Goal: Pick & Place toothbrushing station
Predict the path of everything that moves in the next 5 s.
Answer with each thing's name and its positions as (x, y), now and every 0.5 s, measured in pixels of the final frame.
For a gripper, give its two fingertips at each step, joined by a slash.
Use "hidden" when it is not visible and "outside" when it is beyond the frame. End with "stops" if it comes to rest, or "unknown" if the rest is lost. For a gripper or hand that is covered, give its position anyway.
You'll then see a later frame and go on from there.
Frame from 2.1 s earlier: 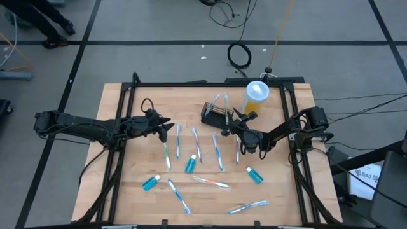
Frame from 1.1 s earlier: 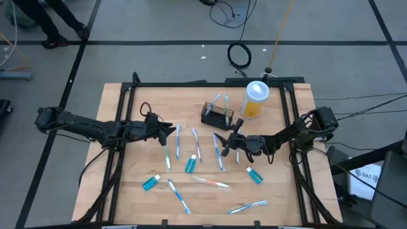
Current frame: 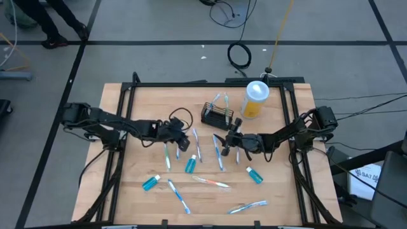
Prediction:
robot's left gripper: (187, 135)/(189, 137) (192, 148)/(194, 152) (196, 156)/(198, 159) (195, 151)/(197, 157) (193, 151)/(195, 156) (193, 156)/(196, 161) (192, 157)/(194, 160) (192, 153)/(192, 156) (188, 156)/(184, 163) (187, 159)/(181, 165) (188, 161)/(181, 166)

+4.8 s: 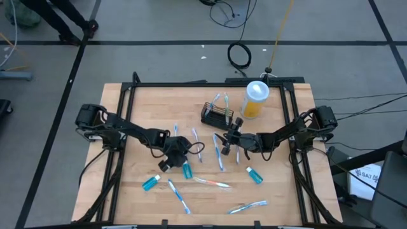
teal mouthwash bottle: (186, 169) (188, 166) (190, 164) (196, 149) (202, 139) (202, 135) (202, 133) (206, 132) (208, 131) stops
robot's left gripper: (187, 160)/(181, 166) (186, 162)/(182, 165) (187, 159)/(184, 162) (193, 138)/(190, 140) (201, 130)/(199, 132) (196, 127)/(194, 130) (199, 127)/(198, 130) (202, 126)/(200, 128) stops
robot's right gripper: (215, 133)/(219, 127) (215, 133)/(219, 127) (215, 133)/(219, 127) (210, 142)/(212, 135) (209, 140)/(211, 134) (210, 136)/(213, 129) (209, 143)/(211, 134) (208, 137)/(210, 128) (209, 136)/(210, 129) (209, 133)/(210, 130) (209, 133)/(210, 129)

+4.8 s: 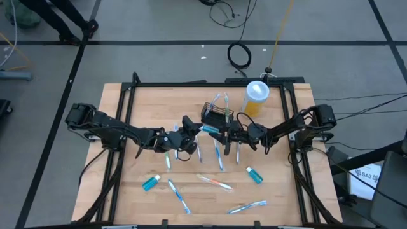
teal mouthwash bottle: (210, 130) (210, 129) (209, 129) (208, 132) (207, 137) (207, 137) (207, 137) (208, 137) (210, 130) (213, 118) (214, 111)
robot's left gripper: (203, 125)/(202, 128) (202, 125)/(202, 129) (203, 126)/(202, 132) (199, 125)/(199, 134) (194, 131)/(193, 139) (200, 132)/(200, 139) (203, 132)/(203, 140) (203, 135)/(203, 139) (205, 135)/(205, 139) (206, 114)/(206, 119) (213, 104)/(211, 108)
robot's right gripper: (209, 133)/(210, 129) (209, 132)/(210, 129) (209, 132)/(210, 129) (209, 136)/(209, 132) (209, 140)/(209, 136) (209, 140)/(209, 135) (209, 140)/(209, 135) (209, 140)/(209, 136) (210, 141)/(211, 133) (227, 146)/(227, 138) (228, 146)/(228, 138)

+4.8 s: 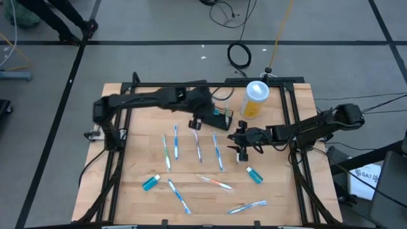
robot's left gripper: (209, 106)/(208, 111) (213, 107)/(211, 111) (211, 110)/(209, 114) (213, 110)/(211, 113) (216, 110)/(213, 114) (214, 111)/(210, 113) (214, 112)/(210, 113) (217, 112)/(213, 113) (216, 116)/(212, 115) stops

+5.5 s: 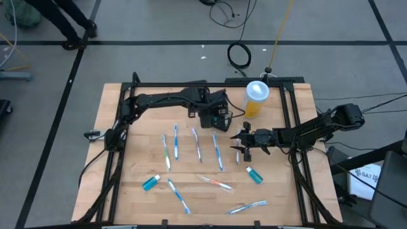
robot's left gripper: (214, 113)/(209, 113) (212, 114)/(208, 114) (215, 114)/(210, 114) (211, 114)/(206, 114) (209, 115)/(205, 115) (211, 118)/(206, 118) (215, 115)/(211, 115) (211, 117)/(206, 118) (213, 114)/(207, 115) (215, 114)/(206, 115) (212, 103)/(207, 111)

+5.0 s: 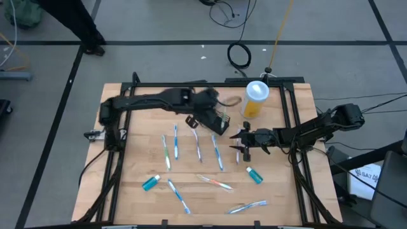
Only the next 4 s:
robot's left gripper: (212, 103)/(207, 111) (183, 95)/(184, 104) (182, 108)/(185, 115) (184, 108)/(187, 116) (184, 108)/(187, 116) (184, 108)/(187, 116) (184, 108)/(187, 116) (186, 112)/(188, 120) (193, 122)/(194, 131)
robot's right gripper: (229, 146)/(230, 138) (227, 144)/(228, 137) (237, 136)/(240, 131) (241, 130)/(245, 128) (236, 128)/(241, 126) (235, 128)/(240, 126) (234, 129)/(238, 128) (234, 129)/(234, 129) (230, 133)/(230, 133)

